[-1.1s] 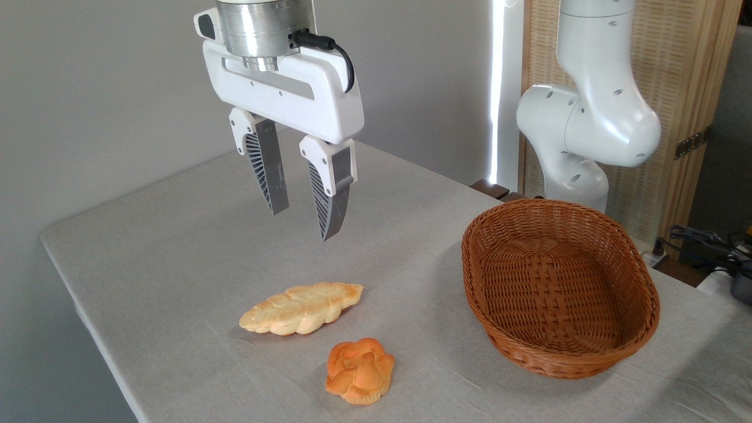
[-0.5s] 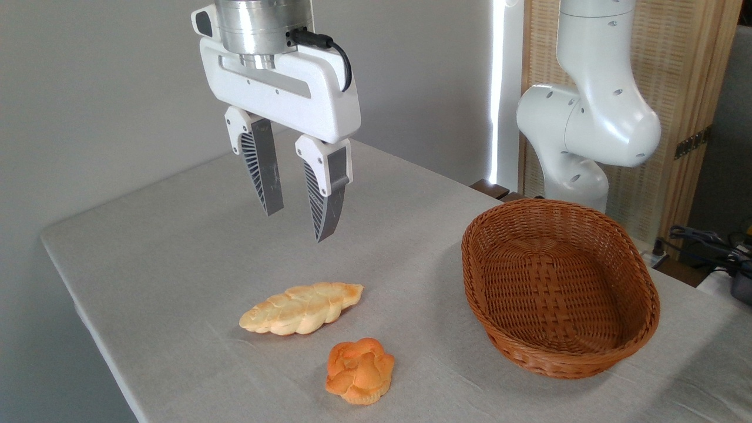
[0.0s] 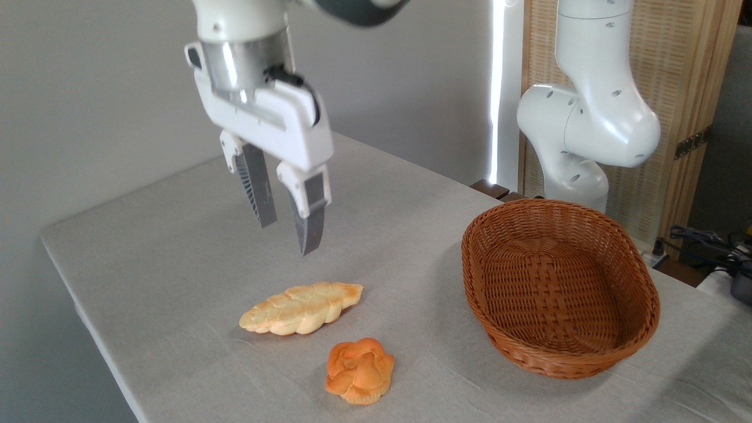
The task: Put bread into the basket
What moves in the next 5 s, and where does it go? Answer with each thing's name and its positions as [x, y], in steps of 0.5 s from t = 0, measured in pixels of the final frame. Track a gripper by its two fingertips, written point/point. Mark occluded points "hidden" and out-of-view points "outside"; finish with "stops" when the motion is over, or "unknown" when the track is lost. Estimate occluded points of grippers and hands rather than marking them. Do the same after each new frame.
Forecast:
long braided bread: [301, 308] [301, 308] [301, 309] [301, 308] [318, 279] [392, 227] [515, 197] [510, 199] [530, 270] stops
robot gripper: [268, 223]/[310, 251] [294, 274]/[305, 303] [296, 298]/[305, 329] [297, 301]/[304, 325] [316, 277]/[320, 290] [390, 225]/[396, 237] [509, 199]/[517, 210] [501, 195]/[512, 213] [495, 192]/[513, 223] [378, 186]/[412, 220] [293, 193]/[338, 222]

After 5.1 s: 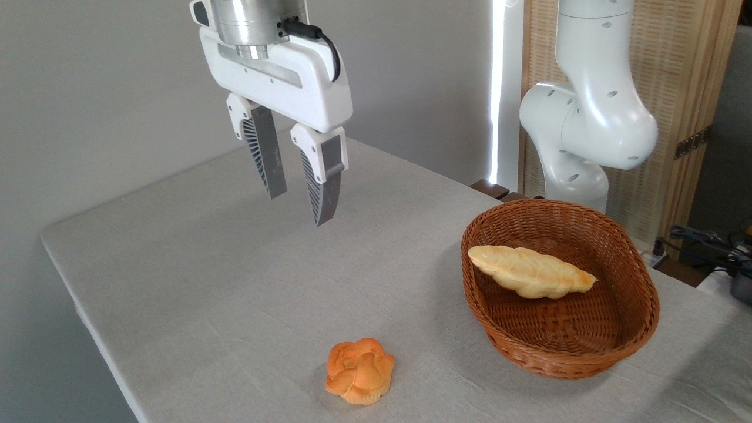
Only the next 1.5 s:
robot gripper: [277, 195]/[324, 222] [257, 199]/[302, 227] [276, 199]/[318, 226] [283, 202]/[323, 227]

